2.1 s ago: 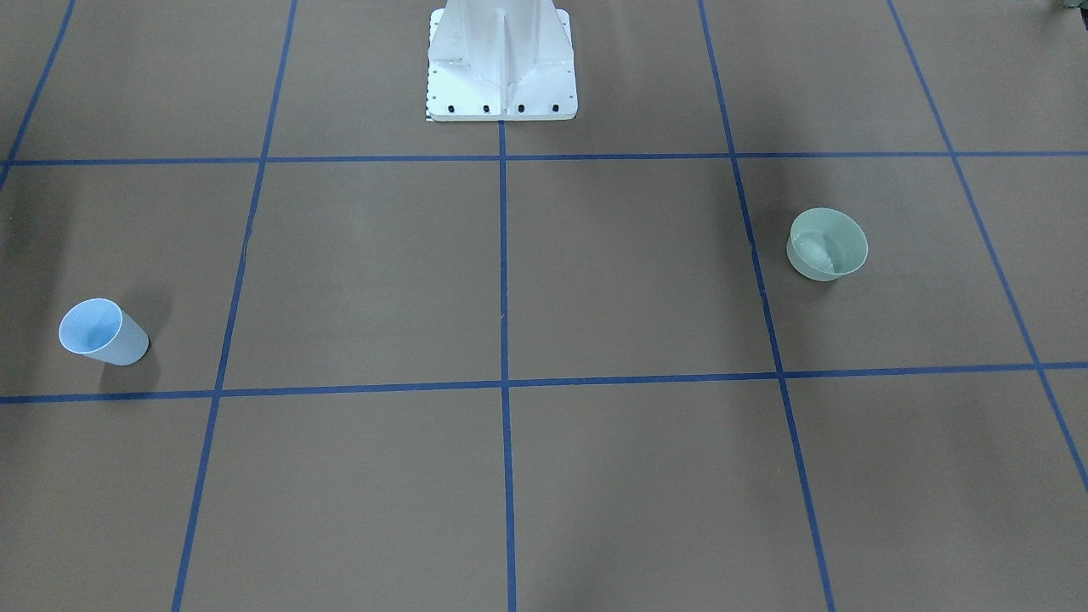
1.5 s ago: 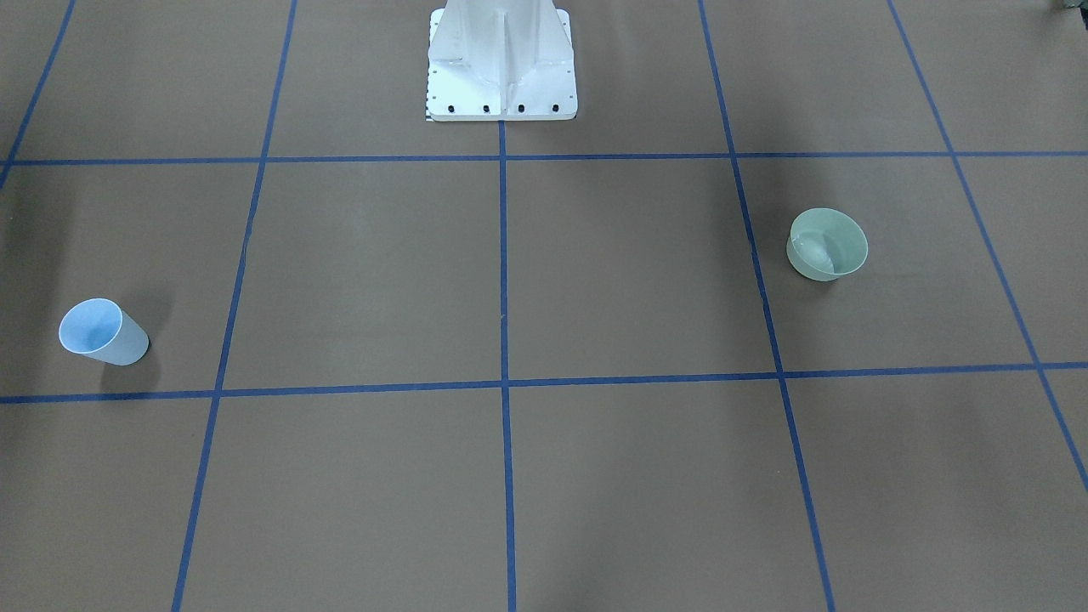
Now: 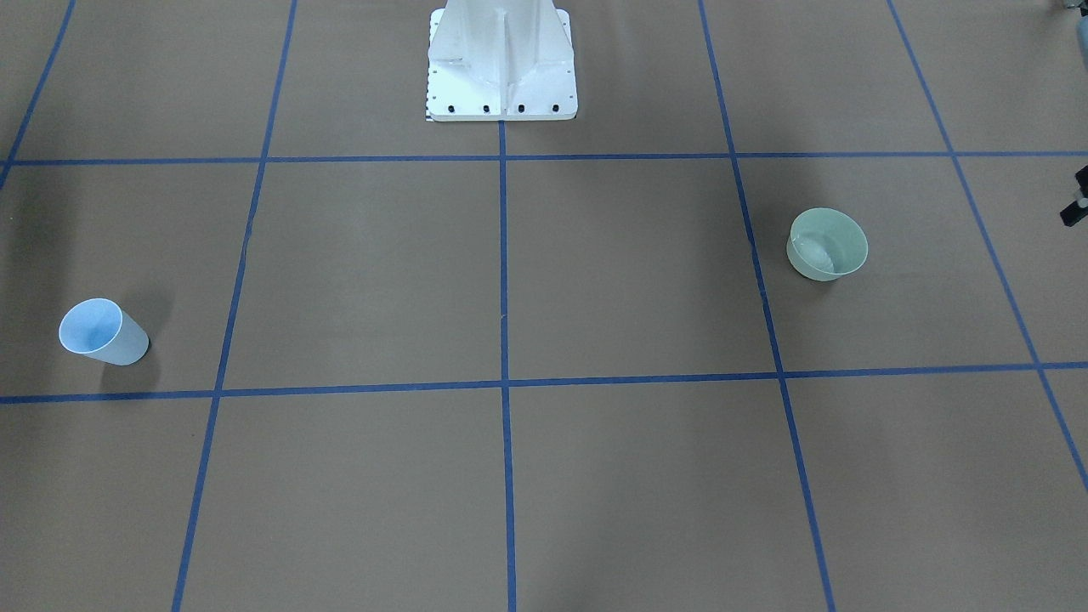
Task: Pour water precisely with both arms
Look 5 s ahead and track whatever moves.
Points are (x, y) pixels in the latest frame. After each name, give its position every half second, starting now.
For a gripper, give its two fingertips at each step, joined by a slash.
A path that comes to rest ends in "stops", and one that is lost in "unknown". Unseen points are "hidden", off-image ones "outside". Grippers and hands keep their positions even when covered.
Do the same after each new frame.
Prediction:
pale green bowl: (826, 243) (826, 243) (826, 243) (826, 243) (826, 243) (807, 248) (744, 264) (680, 281) (618, 294) (561, 301) (507, 308)
robot's left gripper: outside/(1070, 223) (1017, 260)/(954, 246) (917, 252)/(858, 246) (879, 248)/(827, 241) (879, 251)/(835, 244) (860, 250)/(846, 248) (829, 240)/(828, 239) (761, 267)/(759, 267) (639, 301)/(638, 301) (557, 305)/(555, 305) (547, 304)/(537, 303)

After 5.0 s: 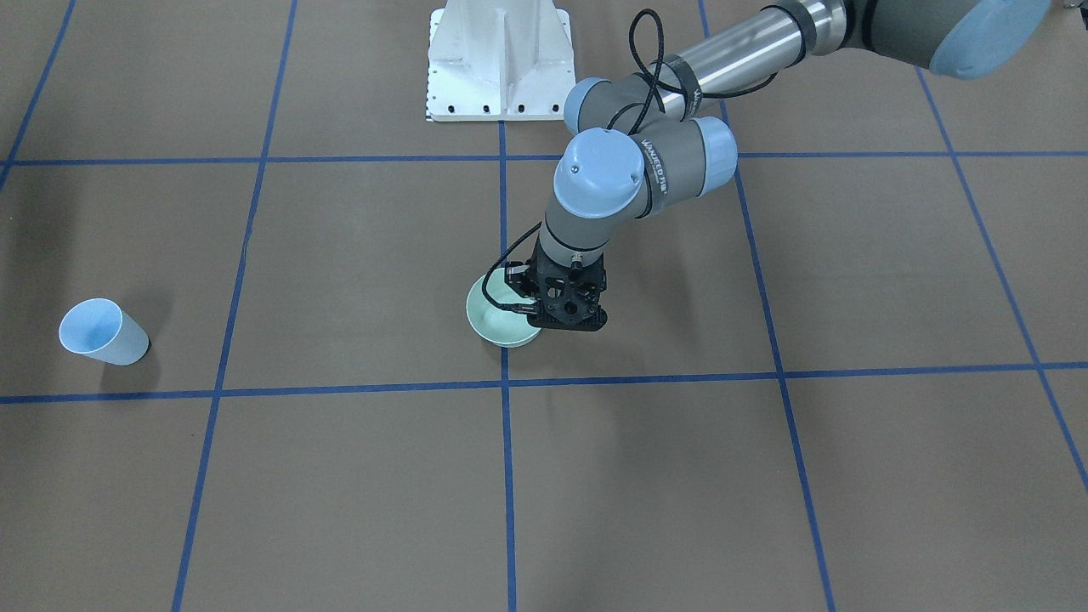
robot's left gripper: (546, 304)/(539, 303) (605, 305)/(546, 299) (771, 276)/(703, 262) (997, 303)/(918, 283) outside outside outside outside outside stops
robot's right gripper: outside outside outside outside (14, 238)/outside (67, 257)/outside (123, 276)/(59, 242) (145, 310)/(92, 271) (144, 331)/(98, 291) (136, 339)/(92, 299) (108, 351)/(65, 308)

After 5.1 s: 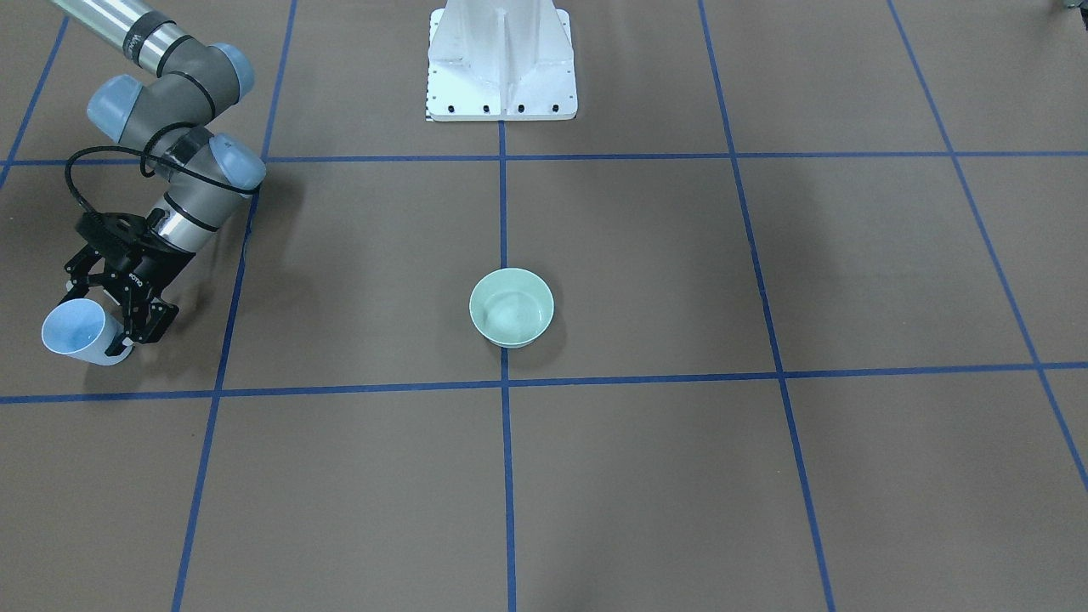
light blue cup: (87, 332) (83, 338) (80, 345) (77, 352) (127, 354) (181, 356) (264, 319) (342, 285) (382, 273) (418, 263) (437, 261)
robot's right gripper: (105, 354)/(62, 311) (89, 367)/(50, 326) (72, 371)/(36, 336) (86, 385)/(45, 353) (148, 395)/(97, 377) (212, 381)/(154, 379) (299, 336)/(248, 353) (372, 290)/(332, 320) (410, 264)/(380, 299) (439, 262)/(411, 298) (461, 258)/(434, 293)

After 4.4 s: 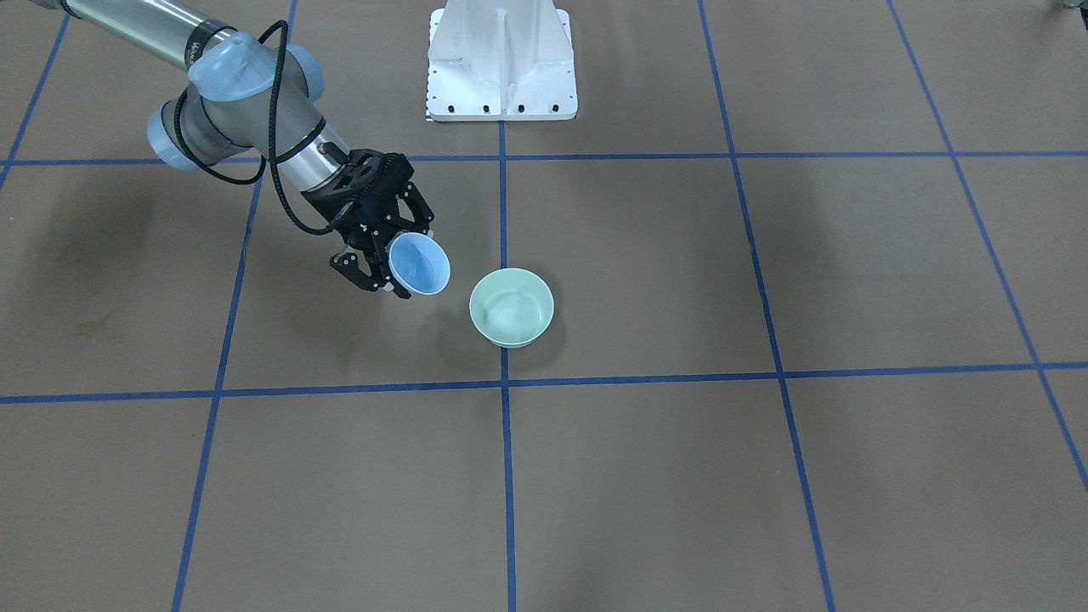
light blue cup: (415, 264) (434, 261) (453, 259) (467, 260) (476, 262) (481, 260) (483, 255) (487, 255) (492, 264) (497, 273) (462, 306)
robot's right gripper: (434, 263)/(405, 299) (458, 259)/(432, 294) (470, 256)/(444, 290) (474, 256)/(448, 290) (485, 257)/(459, 290) (494, 254)/(467, 287) (495, 251)/(468, 284) (494, 250)/(468, 283) (498, 254)/(472, 287) (506, 268)/(477, 301) (510, 289)/(473, 321)

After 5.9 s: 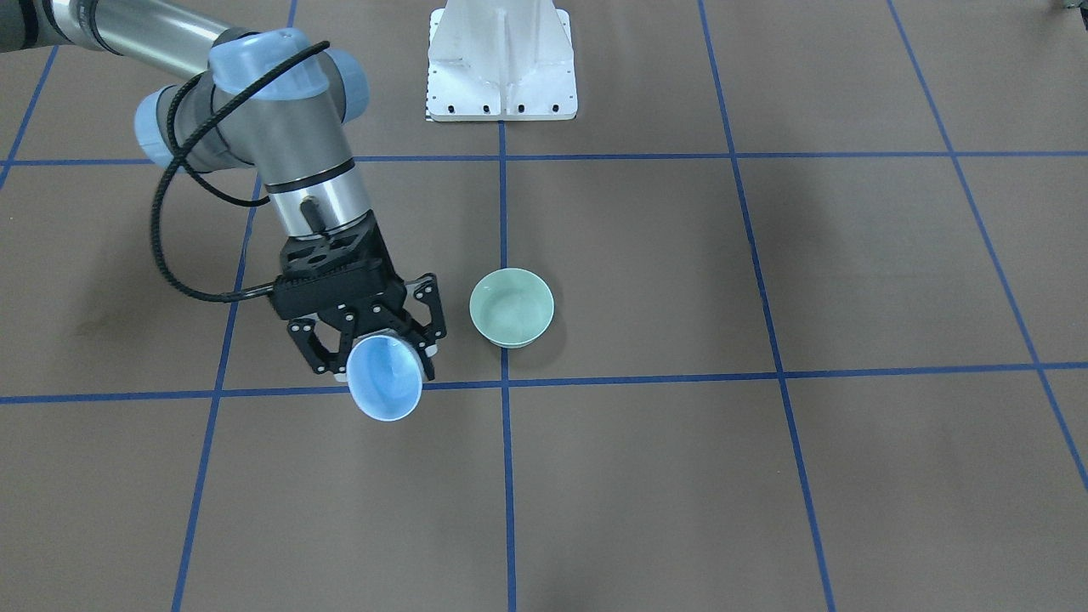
light blue cup: (386, 374) (259, 383) (132, 392) (5, 401) (18, 389) (36, 377) (53, 371) (69, 366) (85, 362) stops
robot's right gripper: (422, 382)/(361, 399) (276, 440)/(214, 438) (98, 452)/(41, 434) outside (16, 416)/outside (40, 409)/outside (72, 399)/(29, 375) (93, 393)/(41, 365) (103, 378)/(48, 351) (68, 349)/(9, 322) (100, 341)/(32, 317)

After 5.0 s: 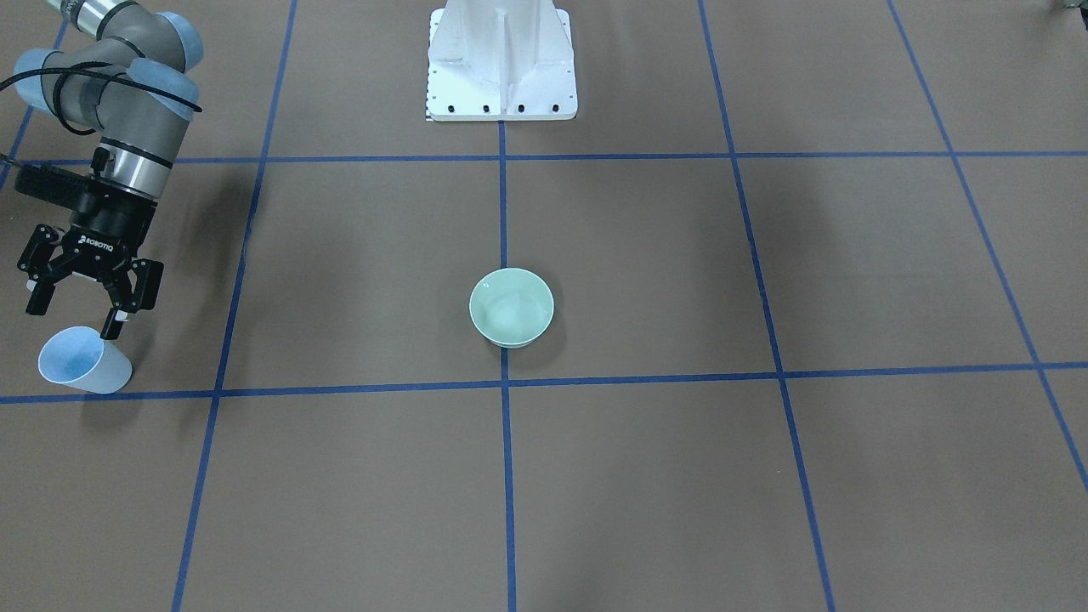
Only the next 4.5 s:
robot's left gripper: outside outside outside outside outside (1018, 290)/(947, 287) (813, 289)/(747, 291) (653, 262)/(592, 264) (589, 279)/(529, 282) (578, 295)/(528, 297)
robot's right gripper: (99, 340)/(32, 316) (105, 361)/(26, 343) (1, 368)/outside outside outside outside outside outside stops

